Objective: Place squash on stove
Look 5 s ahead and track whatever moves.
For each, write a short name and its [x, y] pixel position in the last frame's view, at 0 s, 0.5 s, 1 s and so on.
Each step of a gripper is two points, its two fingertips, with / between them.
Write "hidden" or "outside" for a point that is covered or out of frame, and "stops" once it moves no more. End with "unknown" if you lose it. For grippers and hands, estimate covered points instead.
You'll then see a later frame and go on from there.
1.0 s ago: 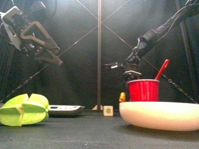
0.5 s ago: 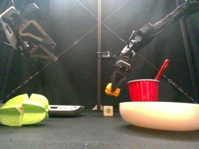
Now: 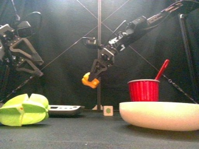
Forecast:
yellow-orange toy squash: [90, 81] [76, 90] [77, 88] [77, 97] [73, 100] [73, 100] [70, 99] stops
left gripper: [43, 63]/[43, 75] [40, 66]/[40, 77] [40, 66]/[40, 77] [40, 66]/[40, 77] [40, 66]/[40, 78] [40, 67]/[39, 78] stops
right gripper: [90, 81]/[92, 79] [75, 91]/[77, 89] [76, 89]/[78, 87] [75, 98]/[77, 96] [70, 98]/[73, 97] [69, 99]/[72, 98] [66, 97]/[69, 96] [66, 99]/[69, 98] [69, 101]/[72, 99] [72, 103]/[75, 101] [75, 104]/[78, 101]

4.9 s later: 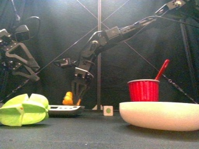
yellow-orange toy squash: [71, 100] [70, 100] [73, 98] [72, 93] [64, 89] [72, 78] [72, 87] [71, 91] [71, 95] [69, 99] [68, 98]
left gripper: [39, 68]/[39, 79] [39, 68]/[39, 79] [39, 68]/[39, 79] [38, 69]/[38, 80] [38, 70]/[38, 81] [38, 70]/[38, 81] [37, 71]/[37, 82] stops
right gripper: [75, 105]/[78, 102] [76, 102]/[79, 100] [81, 98]/[82, 97] [79, 94]/[80, 93] [72, 91]/[73, 90] [79, 78]/[80, 78] [79, 87]/[80, 87] [78, 93]/[80, 92] [77, 98]/[79, 97] [75, 105]/[77, 100] [74, 105]/[77, 101]

